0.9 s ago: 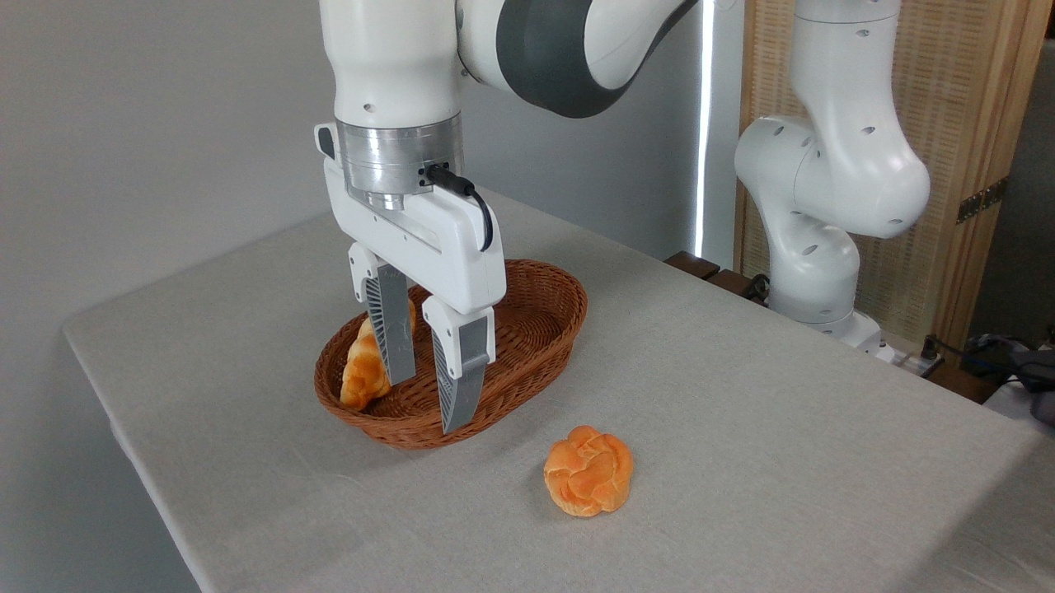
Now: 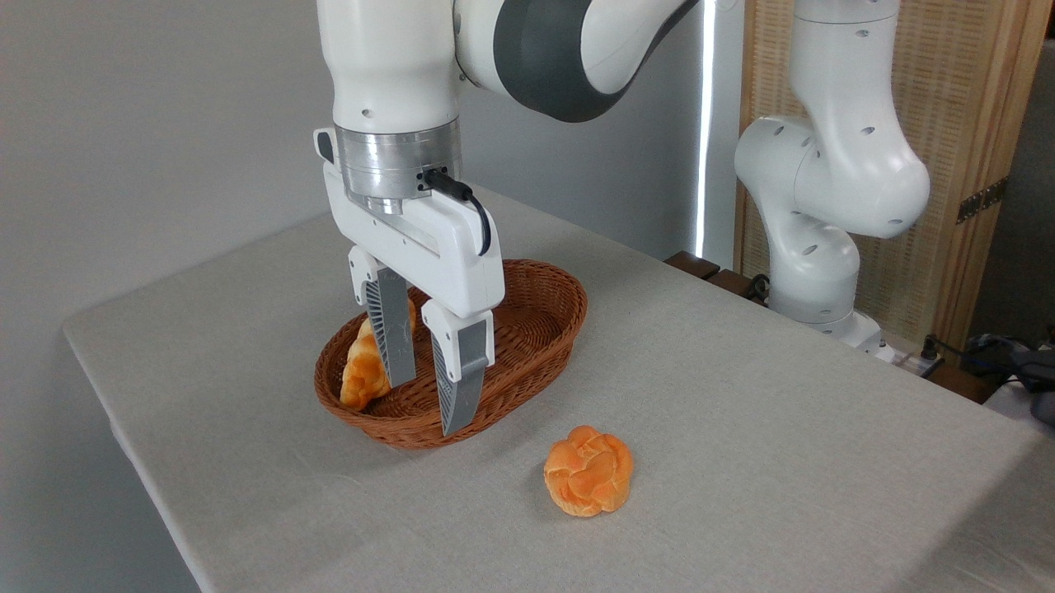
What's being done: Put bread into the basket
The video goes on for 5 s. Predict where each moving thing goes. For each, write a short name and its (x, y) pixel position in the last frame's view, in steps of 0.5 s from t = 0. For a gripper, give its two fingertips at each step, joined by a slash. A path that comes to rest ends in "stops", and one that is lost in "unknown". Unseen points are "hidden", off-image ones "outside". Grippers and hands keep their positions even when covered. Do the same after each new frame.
round orange knotted bun: (588, 471) (588, 471) (588, 471) (588, 471) (588, 472) (588, 473) (588, 474) (575, 466) (509, 422) (438, 364) (418, 339)
robot gripper: (401, 384)/(453, 435) (446, 391)/(499, 442) (491, 399)/(545, 450) (534, 413)/(586, 466) (560, 438)/(606, 487) (563, 466)/(601, 502) (567, 471)/(595, 499) (555, 462)/(576, 487) (487, 413)/(511, 438) (415, 356)/(442, 380) (396, 331)/(421, 354)

